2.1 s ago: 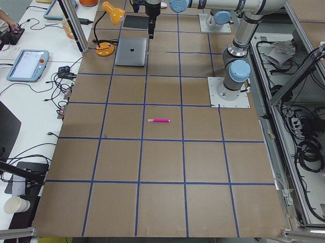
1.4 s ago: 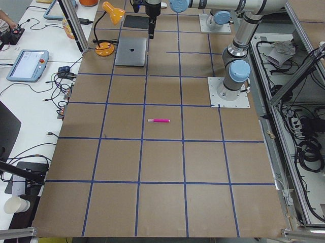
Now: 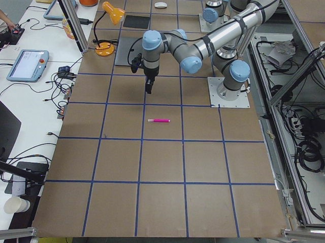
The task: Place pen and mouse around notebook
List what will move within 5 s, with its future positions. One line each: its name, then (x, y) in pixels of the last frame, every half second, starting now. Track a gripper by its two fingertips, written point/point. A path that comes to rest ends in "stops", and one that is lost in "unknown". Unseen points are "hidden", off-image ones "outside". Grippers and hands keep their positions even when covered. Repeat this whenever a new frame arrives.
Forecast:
pink pen: (159, 120) (159, 120) (159, 120) (159, 120) (159, 116) (160, 110) (158, 84) (156, 61) (158, 56) (160, 52) (162, 50)
right gripper: (149, 94)/(147, 91) (151, 103)/(149, 100) (152, 112)/(151, 109) (153, 122)/(153, 118) (155, 118)/(155, 114) (156, 112)/(156, 109) (156, 87)/(154, 84) (156, 64)/(153, 62) (159, 59)/(156, 58) (162, 54)/(158, 54) (164, 51)/(160, 51)

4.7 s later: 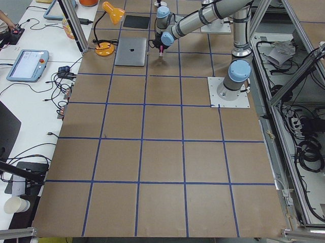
white computer mouse: (160, 4) (153, 5) (146, 5) (138, 10) (135, 15) (133, 18) stops
right gripper: (163, 52)/(159, 52) (165, 51)/(160, 50) (167, 49)/(162, 48) (164, 44)/(161, 43) (160, 40)/(158, 39) (158, 38)/(156, 36) stops
left gripper: (159, 6)/(159, 2) (152, 7)/(152, 3) (145, 8)/(145, 4) (137, 12)/(137, 8) (133, 17)/(133, 13) (132, 20)/(132, 16) (133, 21)/(133, 17) outside outside outside outside

